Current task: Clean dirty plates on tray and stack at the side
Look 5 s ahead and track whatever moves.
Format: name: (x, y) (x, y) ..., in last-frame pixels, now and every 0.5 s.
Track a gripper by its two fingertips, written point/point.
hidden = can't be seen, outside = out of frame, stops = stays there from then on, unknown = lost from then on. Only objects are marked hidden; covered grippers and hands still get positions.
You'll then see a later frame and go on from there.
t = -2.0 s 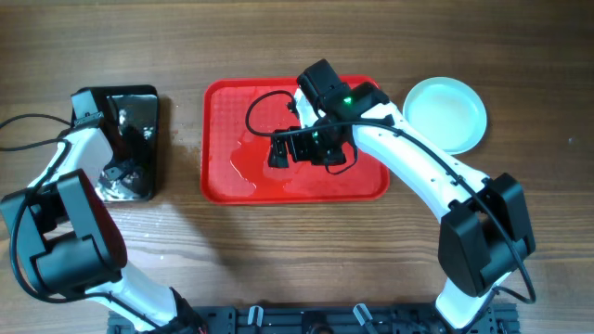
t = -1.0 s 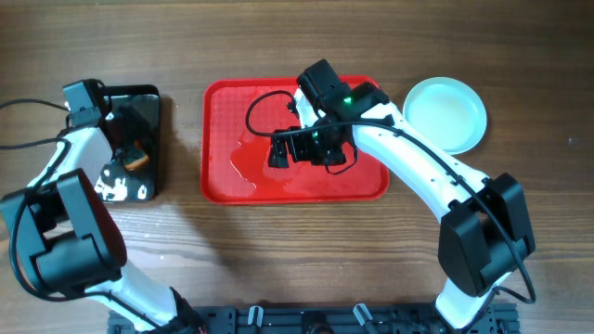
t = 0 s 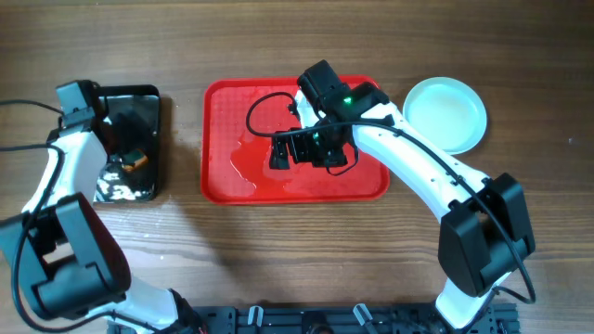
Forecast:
robot's left gripper: (111, 155)/(143, 129) (130, 149)/(134, 146) (89, 143)/(127, 112) (94, 150)/(130, 118) stops
robot's right gripper: (272, 166)/(312, 164) (272, 167)/(312, 166) (270, 164)/(311, 162) (341, 202)/(394, 190) (348, 209)/(401, 205) (322, 182)/(374, 175) (395, 160)/(435, 164) (422, 164)/(459, 167) (431, 165)/(464, 170) (427, 168)/(475, 169) (424, 170)/(476, 168)

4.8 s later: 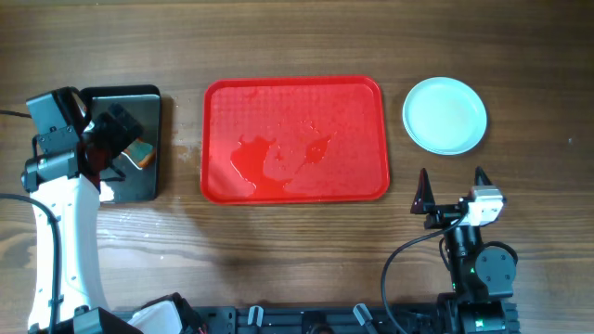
robot's left gripper: (95, 150)/(130, 118) (95, 151)/(130, 118) (95, 150)/(130, 118) (82, 154)/(120, 120) (129, 152)/(171, 129) (166, 187)/(205, 176) (172, 176)/(213, 177) (162, 178)/(205, 177) (157, 178)/(203, 177) (155, 176)/(205, 179) (147, 177)/(198, 177)

